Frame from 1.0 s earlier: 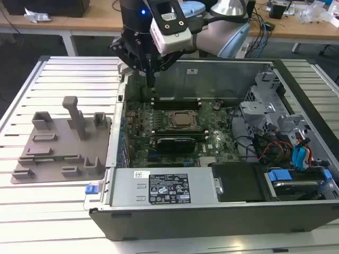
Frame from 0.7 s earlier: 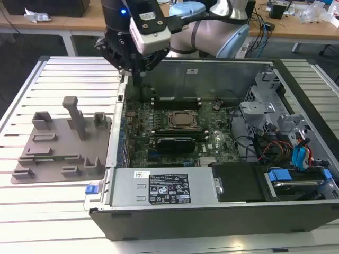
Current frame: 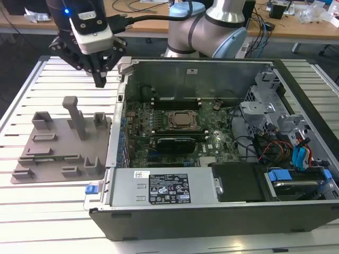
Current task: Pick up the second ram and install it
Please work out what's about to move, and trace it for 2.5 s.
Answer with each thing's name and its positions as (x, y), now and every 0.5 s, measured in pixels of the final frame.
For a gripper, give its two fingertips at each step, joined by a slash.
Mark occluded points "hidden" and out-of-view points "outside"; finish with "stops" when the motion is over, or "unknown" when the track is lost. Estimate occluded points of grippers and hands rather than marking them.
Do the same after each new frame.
robot gripper: (98, 87)/(102, 87) (87, 87)/(91, 87) (74, 88)/(78, 88) (64, 89)/(68, 89) (54, 94)/(59, 94) (44, 102)/(48, 102)

